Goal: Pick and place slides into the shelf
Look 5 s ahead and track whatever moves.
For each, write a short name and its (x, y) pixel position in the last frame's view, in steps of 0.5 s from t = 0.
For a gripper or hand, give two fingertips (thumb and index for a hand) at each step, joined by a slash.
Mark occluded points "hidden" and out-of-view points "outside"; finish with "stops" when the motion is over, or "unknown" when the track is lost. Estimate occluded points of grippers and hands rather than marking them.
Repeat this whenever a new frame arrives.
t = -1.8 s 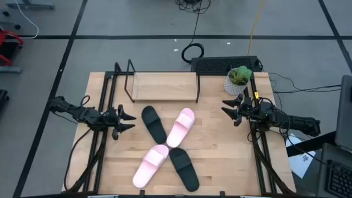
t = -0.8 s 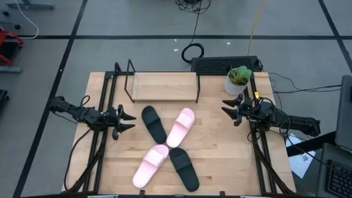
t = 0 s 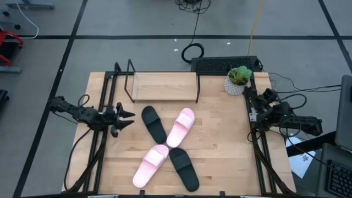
robot's left gripper: (135, 115)/(134, 122) (114, 102)/(108, 107) (141, 116)/(138, 125) (150, 131)/(153, 139) (159, 142)/(164, 149) (149, 138)/(155, 143) (150, 134)/(155, 139) (153, 123)/(157, 128) (155, 123)/(160, 128) (153, 123)/(158, 128) (150, 121)/(158, 130)
robot's right gripper: (249, 92)/(244, 87) (252, 90)/(246, 81) (251, 90)/(244, 79) (245, 94)/(238, 83) (239, 96)/(233, 85) (232, 99)/(227, 88) (222, 104)/(218, 94) (215, 104)/(213, 94) (213, 97)/(213, 87) (212, 94)/(213, 85) (212, 91)/(213, 82)

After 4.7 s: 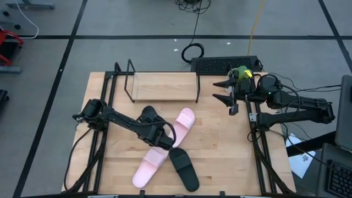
robot's left gripper: (151, 122)/(157, 128) (150, 121)/(158, 130) (149, 122)/(155, 129) (148, 120)/(154, 128) (147, 118)/(152, 126) (147, 116)/(152, 123) (151, 117)/(156, 124) (147, 116)/(152, 123) (148, 113)/(152, 119) (149, 115)/(150, 116) (150, 113)/(150, 113)
robot's right gripper: (212, 94)/(213, 85) (212, 90)/(214, 81) (212, 90)/(214, 81) (212, 90)/(214, 81) (212, 90)/(214, 81) (212, 90)/(214, 81) (212, 90)/(213, 81) (212, 90)/(213, 81) (205, 93)/(206, 84) stops

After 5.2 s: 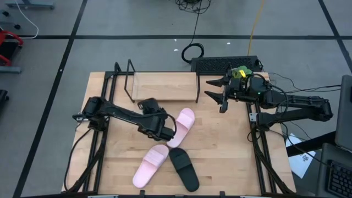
black slide sandal: (155, 118) (156, 100) (147, 84) (146, 84) (143, 82) stops
robot's left gripper: (152, 109)/(152, 109) (154, 88)/(154, 88) (149, 73)/(149, 73) (146, 75)/(146, 75) (144, 73)/(144, 73) (142, 75)/(142, 75) (143, 76)/(143, 76) stops
robot's right gripper: (204, 91)/(206, 82) (207, 88)/(209, 79) (208, 82)/(211, 74) (210, 76)/(213, 68) (205, 76)/(208, 69) stops

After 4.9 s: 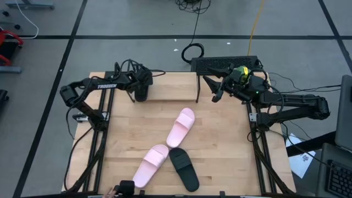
hand on the left: (116, 195)/(112, 188) (116, 194)/(110, 186) (117, 195)/(111, 188) (115, 197)/(112, 193) (115, 197)/(113, 195) outside (118, 196)/(115, 192) (118, 197)/(115, 193) (117, 197)/(114, 194) (115, 196)/(113, 192) (115, 196)/(113, 191)

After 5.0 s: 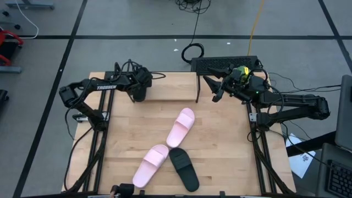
robot's left gripper: (140, 75)/(140, 80) (142, 73)/(142, 81) (141, 77)/(141, 85) (147, 79)/(149, 88) (146, 93)/(149, 103) (149, 116)/(152, 127) (143, 118)/(147, 128) (133, 114)/(137, 124) (131, 118)/(134, 128) (129, 122)/(133, 132) (130, 121)/(133, 132)
robot's right gripper: (203, 76)/(207, 69) (203, 76)/(207, 69) (203, 76)/(207, 69) (204, 75)/(207, 68) (199, 104)/(199, 95) (200, 128)/(197, 120) (204, 147)/(200, 139) (195, 163)/(191, 155) (195, 172)/(192, 164) (193, 172)/(191, 164) (189, 168)/(187, 160)

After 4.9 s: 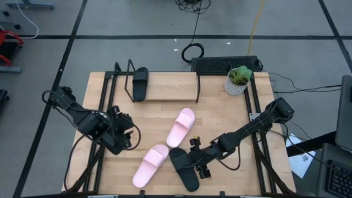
black slide sandal: (184, 169) (184, 169) (184, 169) (184, 169) (184, 169) (184, 169) (185, 169) (186, 172) (183, 161) (166, 97) (159, 71)
robot's left gripper: (130, 121)/(133, 132) (130, 121)/(133, 132) (130, 121)/(133, 132) (130, 121)/(133, 132) (130, 121)/(133, 132) (130, 121)/(133, 131) (131, 120)/(133, 131) (131, 120)/(134, 130) (131, 120)/(134, 130) (131, 120)/(134, 129) (132, 116)/(136, 125)
robot's right gripper: (189, 168)/(187, 160) (189, 172)/(188, 165) (188, 169)/(187, 162) (188, 167)/(187, 159) (186, 167)/(186, 160) (186, 164)/(186, 156) (186, 160)/(186, 157) (187, 164)/(187, 164) (184, 151)/(184, 150) (173, 78)/(173, 78) (165, 60)/(165, 60)

